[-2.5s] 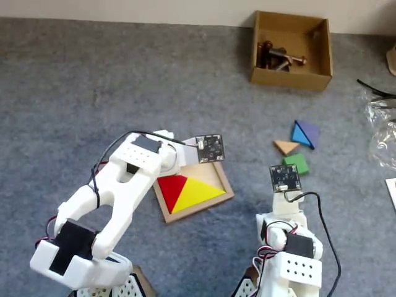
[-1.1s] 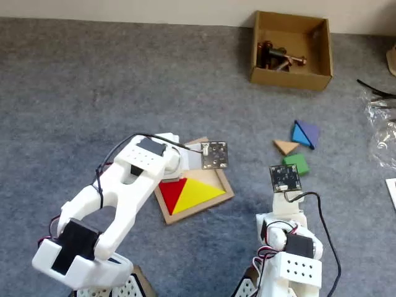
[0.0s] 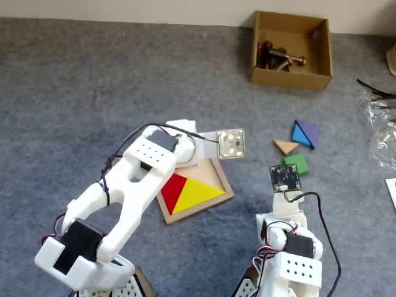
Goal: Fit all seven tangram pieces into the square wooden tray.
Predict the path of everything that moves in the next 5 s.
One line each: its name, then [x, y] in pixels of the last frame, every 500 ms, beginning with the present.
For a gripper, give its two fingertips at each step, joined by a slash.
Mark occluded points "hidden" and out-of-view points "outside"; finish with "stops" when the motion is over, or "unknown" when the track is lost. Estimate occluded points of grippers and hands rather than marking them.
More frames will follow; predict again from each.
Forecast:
left gripper: [174, 165]/[173, 152] [180, 168]/[179, 155] [179, 172]/[178, 160] [172, 171]/[170, 159] [164, 168]/[160, 156] [152, 171]/[146, 159] [123, 196]/[116, 185] [105, 209]/[96, 200] [102, 216]/[92, 209] [102, 220]/[91, 216] [101, 220]/[93, 217]
right gripper: [275, 224]/[282, 223] [275, 224]/[282, 223] [275, 224]/[282, 223] [275, 224]/[282, 223] [275, 224]/[282, 223] [275, 224]/[282, 223] [275, 224]/[282, 223] [275, 224]/[282, 223] [275, 224]/[282, 223] [277, 224]/[284, 223] [288, 219]/[295, 219]

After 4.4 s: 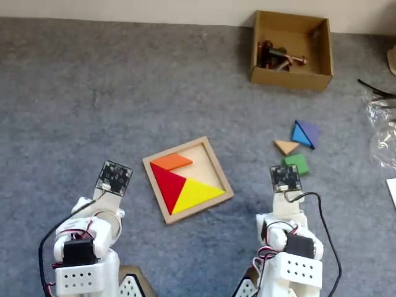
right gripper: [275, 224]/[282, 223] [286, 223]/[293, 223] [296, 204]/[303, 203] [306, 184]/[313, 183] [318, 158]/[324, 157] [318, 137]/[327, 135] [315, 124]/[329, 120] [310, 124]/[326, 115] [305, 128]/[322, 116] [304, 132]/[320, 118] [303, 134]/[319, 120]

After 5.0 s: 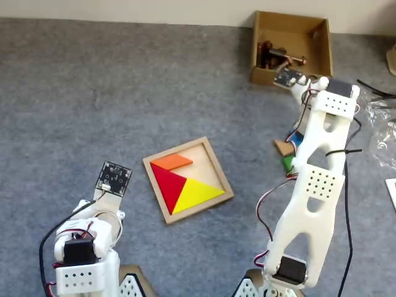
purple triangle piece: hidden hidden [306, 134] [307, 127] [309, 126] [307, 126] [283, 137] [238, 160] [218, 162] [205, 157] [197, 154]
right gripper: [303, 134]/[319, 120] [303, 134]/[318, 121] [301, 137]/[312, 124] [305, 130]/[316, 118] [306, 128]/[318, 118] [303, 128]/[315, 120] [280, 139]/[291, 129] [234, 163]/[243, 150] [216, 169]/[223, 154] [204, 166]/[210, 151] [196, 164]/[201, 148]

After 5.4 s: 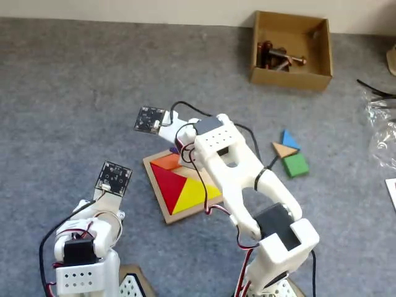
purple triangle piece: [190, 152] [192, 160] [193, 160] [197, 158] [200, 156] [201, 152] [200, 150] [200, 151] [200, 151] [201, 156] [202, 159]
right gripper: [189, 163]/[194, 147] [189, 169]/[196, 153] [191, 169]/[197, 153] [194, 166]/[201, 151] [196, 164]/[204, 149] [197, 159]/[205, 144] [196, 155]/[205, 141] [196, 156]/[205, 141] [197, 157]/[204, 142] [198, 160]/[204, 145] [199, 163]/[205, 147]

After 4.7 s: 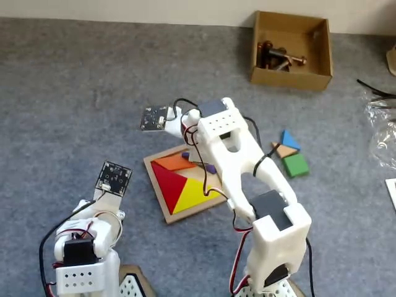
purple triangle piece: [202, 159] [202, 160] [202, 163] [201, 161] [201, 161] [200, 161] [199, 159] [196, 154] [195, 153] stops
right gripper: [199, 161]/[204, 147] [199, 163]/[205, 147] [198, 156]/[205, 141] [202, 153]/[209, 140] [206, 163]/[212, 154] [206, 167]/[210, 160] [205, 164]/[210, 157] [203, 158]/[208, 151] [203, 156]/[208, 150] stops

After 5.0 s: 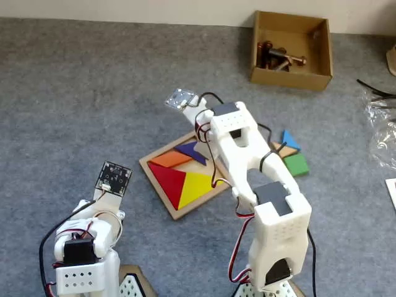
right gripper: [202, 153]/[207, 147] [199, 156]/[204, 150] [197, 158]/[202, 153] [194, 162]/[199, 156] [191, 167]/[196, 161] [190, 166]/[195, 160] [189, 168]/[194, 162] [188, 164]/[193, 158] [187, 161]/[192, 156] [188, 161]/[193, 156] [191, 158]/[196, 153]

